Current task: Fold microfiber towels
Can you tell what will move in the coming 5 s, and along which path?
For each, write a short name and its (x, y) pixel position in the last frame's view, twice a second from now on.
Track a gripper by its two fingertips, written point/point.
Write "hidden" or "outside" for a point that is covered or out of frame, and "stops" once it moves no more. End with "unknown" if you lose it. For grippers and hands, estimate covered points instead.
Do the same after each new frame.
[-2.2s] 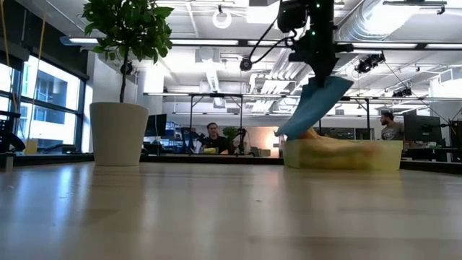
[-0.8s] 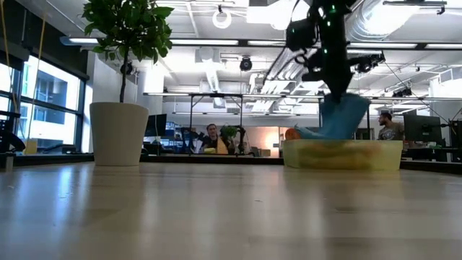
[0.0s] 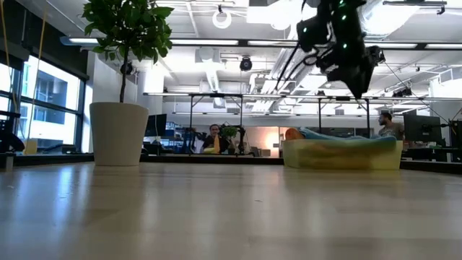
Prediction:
robot's left gripper: outside outside outside outside outside outside outside (163, 58)/(163, 55) (132, 76)/(133, 74) (127, 57)/(129, 53) (122, 42)/(124, 36)
robot's right gripper: (360, 100)/(366, 94) (361, 96)/(368, 97) (350, 91)/(352, 97) (343, 89)/(344, 96) (353, 109)/(352, 118) (357, 115)/(354, 122) (357, 115)/(354, 122) (360, 121)/(357, 127) stops

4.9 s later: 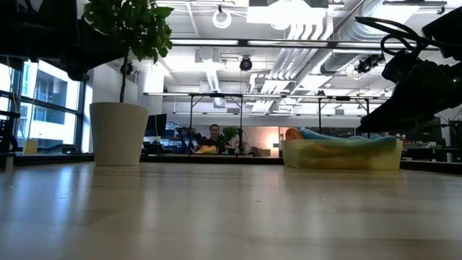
robot's right gripper: (361, 124)/(358, 130) (361, 124)/(358, 130) (360, 113)/(357, 120) (358, 87)/(355, 98) (350, 76)/(350, 87) (350, 87)/(356, 95) stops

